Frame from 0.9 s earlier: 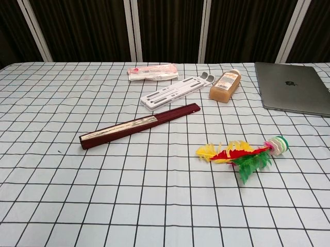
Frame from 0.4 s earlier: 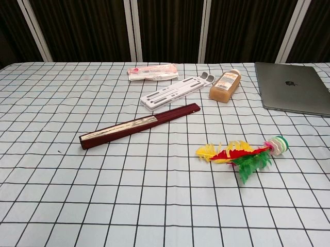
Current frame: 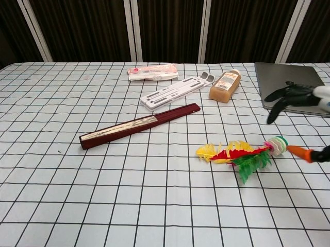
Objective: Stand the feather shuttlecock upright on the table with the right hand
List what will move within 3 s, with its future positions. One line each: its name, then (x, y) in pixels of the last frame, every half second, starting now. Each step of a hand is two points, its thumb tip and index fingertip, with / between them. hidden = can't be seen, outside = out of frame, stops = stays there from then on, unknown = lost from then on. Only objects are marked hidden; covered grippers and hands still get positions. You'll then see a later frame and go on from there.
multicolored feather shuttlecock: (245, 155) (245, 155) (244, 158) (245, 141) (255, 119) (272, 109) (274, 106)
right robot hand: (287, 148)/(269, 122) (221, 166)/(211, 149) (220, 160)/(221, 156) (226, 121)/(228, 117) (271, 93)/(272, 86) (290, 85)/(284, 46) outside

